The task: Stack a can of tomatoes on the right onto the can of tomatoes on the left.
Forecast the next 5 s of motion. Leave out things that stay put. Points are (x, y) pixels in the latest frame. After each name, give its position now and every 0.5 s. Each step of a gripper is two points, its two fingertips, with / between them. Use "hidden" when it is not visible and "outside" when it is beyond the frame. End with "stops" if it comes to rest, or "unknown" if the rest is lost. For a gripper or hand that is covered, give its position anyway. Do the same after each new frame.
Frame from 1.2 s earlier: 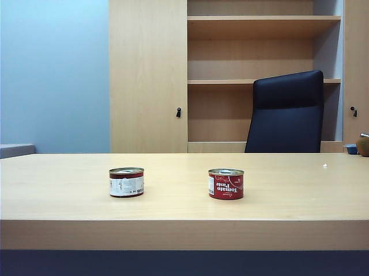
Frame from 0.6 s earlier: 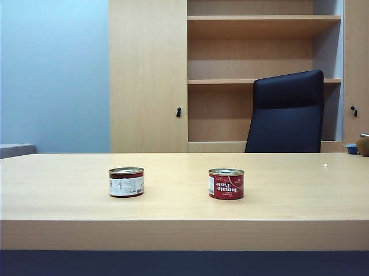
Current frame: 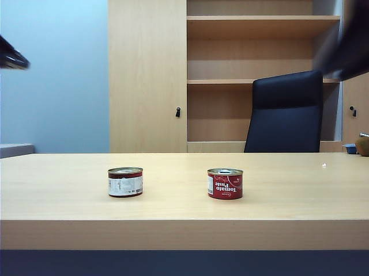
red tomato paste can: (226, 184) (226, 184) (226, 184) (212, 164) (170, 135) (126, 152) (127, 160) stops
robot's left gripper: (30, 67)/(30, 67) (63, 63)/(63, 63) (59, 58)/(59, 58) (57, 64)/(57, 64) (47, 71)/(47, 71) (41, 61)/(41, 61) (40, 60)/(40, 60) outside outside outside outside
robot's right gripper: (326, 70)/(342, 75) (210, 166)/(242, 159) (211, 188)/(243, 181) (206, 172)/(229, 168) (143, 129)/(166, 128) (110, 156)/(135, 153) (101, 138)/(139, 136) (157, 9)/(159, 10) outside outside outside

